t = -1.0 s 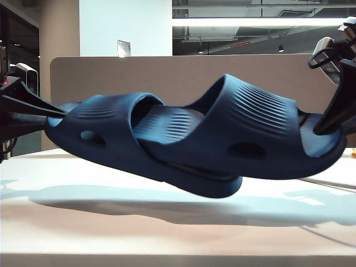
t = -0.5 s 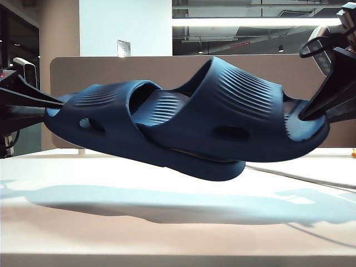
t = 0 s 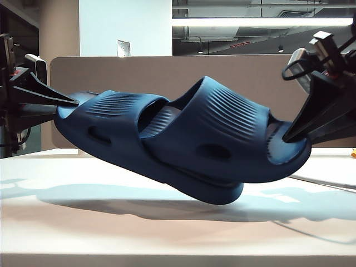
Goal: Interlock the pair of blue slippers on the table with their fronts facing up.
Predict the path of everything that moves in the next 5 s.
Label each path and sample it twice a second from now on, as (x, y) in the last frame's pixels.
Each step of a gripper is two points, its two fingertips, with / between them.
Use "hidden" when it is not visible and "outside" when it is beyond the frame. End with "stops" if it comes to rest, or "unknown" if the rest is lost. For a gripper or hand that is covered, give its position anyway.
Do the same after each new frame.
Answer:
blue slipper: (145, 147) (156, 130) (151, 136) (142, 146) (136, 153) (130, 158) (136, 162) (137, 166) (137, 168) stops
blue slipper: (219, 134) (232, 110) (223, 117) (211, 130) (202, 138) (191, 140) (193, 141) (192, 142) stops
robot's left gripper: (82, 108)/(81, 103) (85, 104)/(84, 100) (82, 112)/(82, 108) (74, 120)/(75, 116) (71, 130)/(72, 127) (66, 142)/(68, 139) (69, 153)/(71, 150) (69, 162)/(76, 158) (59, 165)/(80, 153) (41, 48)/(61, 33) outside
robot's right gripper: (280, 138)/(283, 142) (259, 115)/(272, 135) (258, 114)/(275, 137) (267, 114)/(284, 137) (279, 88)/(295, 106) outside/(306, 0) outside outside outside outside outside

